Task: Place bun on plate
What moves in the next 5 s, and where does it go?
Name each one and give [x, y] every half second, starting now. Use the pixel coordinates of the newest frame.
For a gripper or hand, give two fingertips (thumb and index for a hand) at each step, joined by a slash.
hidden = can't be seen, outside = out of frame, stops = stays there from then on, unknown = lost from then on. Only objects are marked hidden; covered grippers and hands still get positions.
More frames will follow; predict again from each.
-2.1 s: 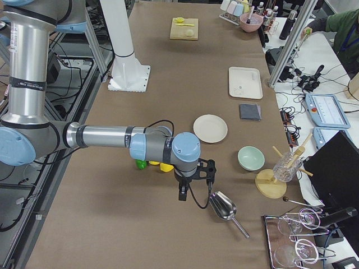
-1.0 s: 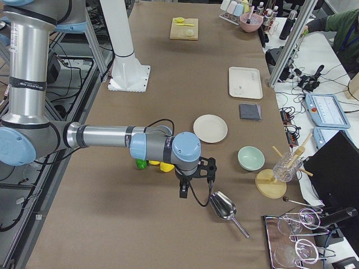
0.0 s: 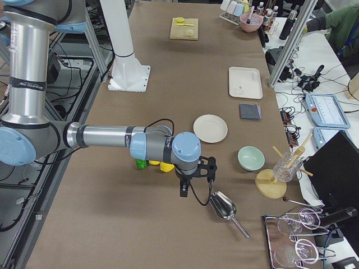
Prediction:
round cream plate: [210, 128] [210, 128] [210, 128] [210, 128] [210, 128] [210, 128] [210, 128] [210, 128] [210, 128] [210, 122] [209, 114]
human hand on the right: outside outside [340, 57]/[339, 62] [327, 45]/[327, 50] [314, 33]/[315, 38] outside outside outside outside outside outside
robot's right gripper: [187, 170]/[185, 191] [186, 171]/[183, 192] [189, 168]/[187, 188] [193, 166]/[192, 187] [199, 163]/[200, 183] [210, 139]/[213, 156] [211, 127]/[214, 142] [209, 133]/[211, 146] [208, 136]/[210, 147] [211, 140]/[211, 141] [213, 126]/[213, 126]

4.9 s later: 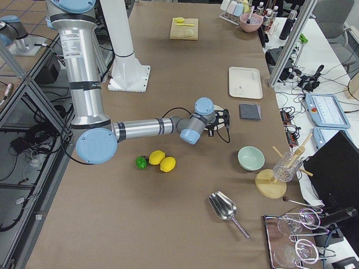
round cream plate: [209, 117] [206, 90] [202, 84] [199, 81] [196, 77] stops
robot's left gripper: outside outside outside outside outside outside/[199, 1] [194, 7]/[194, 11] [192, 18]/[191, 23] [189, 24]/[188, 30] [189, 25]/[188, 30] [189, 28]/[189, 30]
robot's right gripper: [212, 129]/[212, 130] [209, 100]/[209, 101] [200, 83]/[200, 84] [197, 83]/[197, 83] [200, 80]/[200, 85] [210, 77]/[211, 89] [218, 85]/[219, 98] [220, 94]/[223, 107] [222, 98]/[225, 111] [218, 95]/[220, 110] [219, 97]/[221, 112]

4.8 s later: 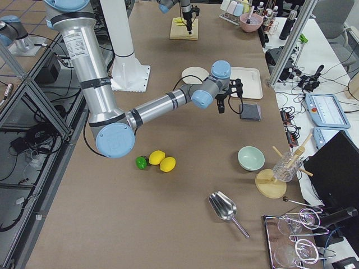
pale round bun: [190, 32] [193, 33] [197, 34] [197, 43] [197, 54] [195, 67] [200, 76] [202, 79] stops
robot's left gripper: [189, 27]/[189, 30] [189, 28]/[189, 30] [195, 30]/[195, 30] [205, 35]/[205, 36] [198, 50]/[198, 52] [194, 64]/[194, 65] [193, 69]/[193, 72] [194, 65]/[195, 68] [206, 43]/[207, 50] [217, 18]/[216, 26] outside
robot's right gripper: [219, 97]/[221, 111] [218, 99]/[221, 114] [222, 108]/[224, 123] [219, 122]/[221, 138] [212, 142]/[213, 159] [208, 152]/[209, 171] [208, 153]/[209, 172] [209, 153]/[210, 172] [208, 154]/[209, 173] [204, 163]/[203, 182] [201, 165]/[200, 184]

